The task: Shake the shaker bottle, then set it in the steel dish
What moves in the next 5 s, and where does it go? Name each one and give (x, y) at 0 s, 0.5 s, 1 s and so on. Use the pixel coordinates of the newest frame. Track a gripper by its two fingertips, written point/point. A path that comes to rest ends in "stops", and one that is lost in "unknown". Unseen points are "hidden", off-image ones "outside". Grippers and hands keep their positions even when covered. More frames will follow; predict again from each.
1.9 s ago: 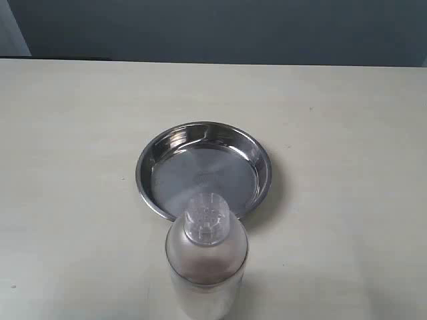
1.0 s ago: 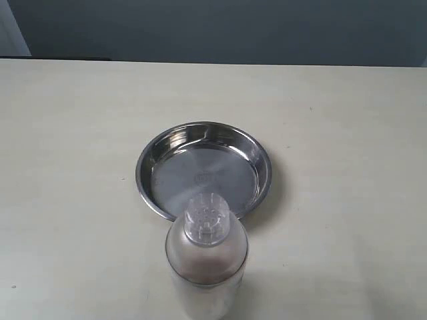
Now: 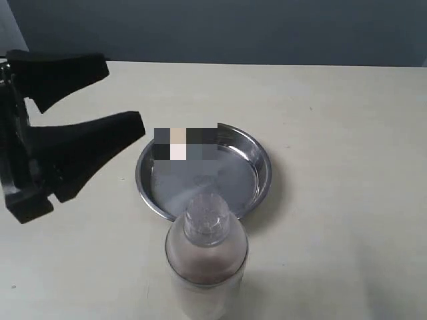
clear plastic shaker bottle: (207, 257) (207, 257) (208, 254) (209, 255) (211, 263) (214, 268) (216, 267) (217, 265) (218, 262) (220, 254) (221, 246)
robot's left gripper: (110, 60)/(140, 119) (186, 130)/(197, 216) (202, 160)/(213, 232) (217, 198)/(217, 285) (221, 210)/(219, 299) (222, 233)/(218, 317) (225, 241)/outside (220, 250)/outside (219, 247)/outside (221, 232)/(219, 312) (221, 223)/(223, 301)

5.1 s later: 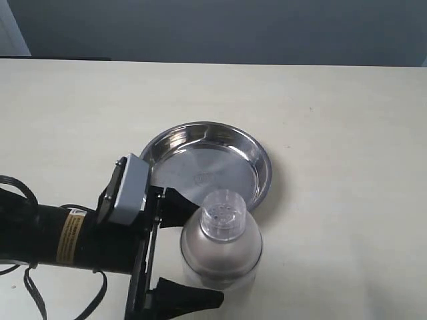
clear plastic shaker bottle: (222, 244) (226, 249) (230, 248) (234, 246) (242, 250) (250, 255) (252, 257) (252, 249) (242, 179) (206, 138) (183, 83)
robot's left gripper: (222, 222)/(225, 299) (233, 226)/(238, 307) (246, 239)/(253, 316) (256, 229)/(265, 305) (270, 242)/(280, 317) (272, 246)/outside (272, 248)/outside (271, 242)/(280, 317) (272, 179)/(294, 246) (206, 82)/(253, 123) (184, 65)/(234, 108)

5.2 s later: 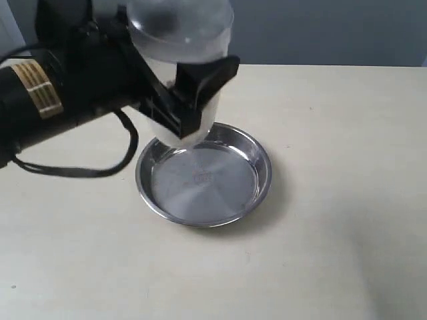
clear plastic shaker bottle: (181, 49) (190, 79) (197, 63) (192, 65) (183, 61) (192, 46) (200, 52) (199, 93) (194, 81) (195, 49) (211, 57)
robot's left gripper: (181, 14)/(238, 59) (196, 48)/(249, 90) (201, 79)/(251, 116) (191, 31)/(250, 67) (188, 61)/(242, 97) (199, 42)/(256, 82) (183, 73)/(236, 103) (206, 28)/(267, 66) (187, 25)/(247, 56) (191, 91)/(241, 124) (188, 48)/(245, 77)

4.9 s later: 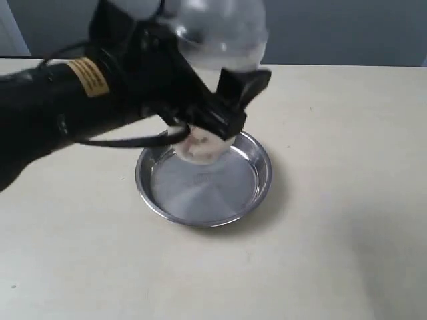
clear plastic shaker bottle: (213, 65) (199, 25) (200, 74) (190, 91) (196, 97) (206, 108) (184, 100) (195, 90) (213, 66) (202, 69) (158, 94)
robot's left gripper: (205, 35)/(265, 73) outside/(258, 11) (185, 59)/(242, 86) (177, 66)/(232, 97) (191, 74)/(244, 107) (189, 85)/(243, 112) (180, 80)/(236, 99) (183, 89)/(238, 108) (192, 100)/(244, 125) (186, 40)/(250, 71) (119, 62)/(181, 84)

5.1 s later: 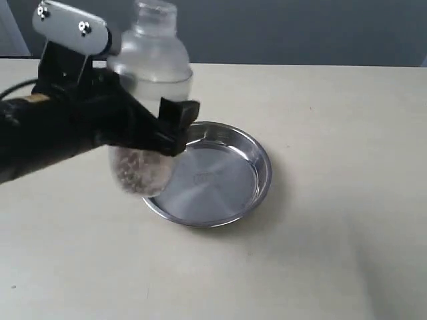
clear plastic shaker bottle: (149, 99) (148, 75) (149, 56) (161, 60) (173, 65) (184, 72) (188, 86) (193, 101) (192, 108) (189, 109) (161, 59)
robot's left gripper: (138, 65)/(198, 91) (146, 89)/(203, 114) (149, 96)/(207, 117) (163, 75)/(222, 104) (170, 65)/(229, 89) (160, 38)/(224, 54) (190, 98)/(243, 123) (186, 108)/(239, 135) (174, 53)/(235, 77) (177, 69)/(236, 99) (145, 40)/(210, 61)

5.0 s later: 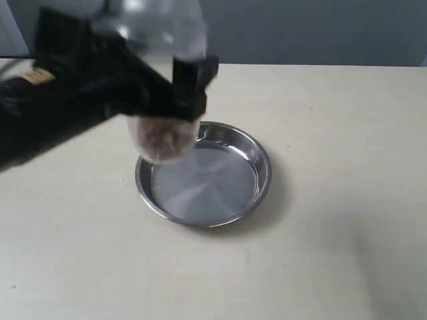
clear plastic shaker bottle: (161, 59) (120, 90) (132, 69) (139, 77) (162, 92) (185, 103) (198, 116) (208, 125) (207, 128) (204, 129) (202, 129)
robot's left gripper: (145, 40)/(210, 61) (100, 73)/(163, 79) (115, 51)/(180, 62) (121, 64)/(181, 62) (138, 85)/(193, 84) (166, 89)/(219, 93) (174, 94)/(226, 101) (194, 112)/(243, 124) (199, 113)/(246, 129) (200, 116)/(246, 133) (190, 120)/(237, 133)

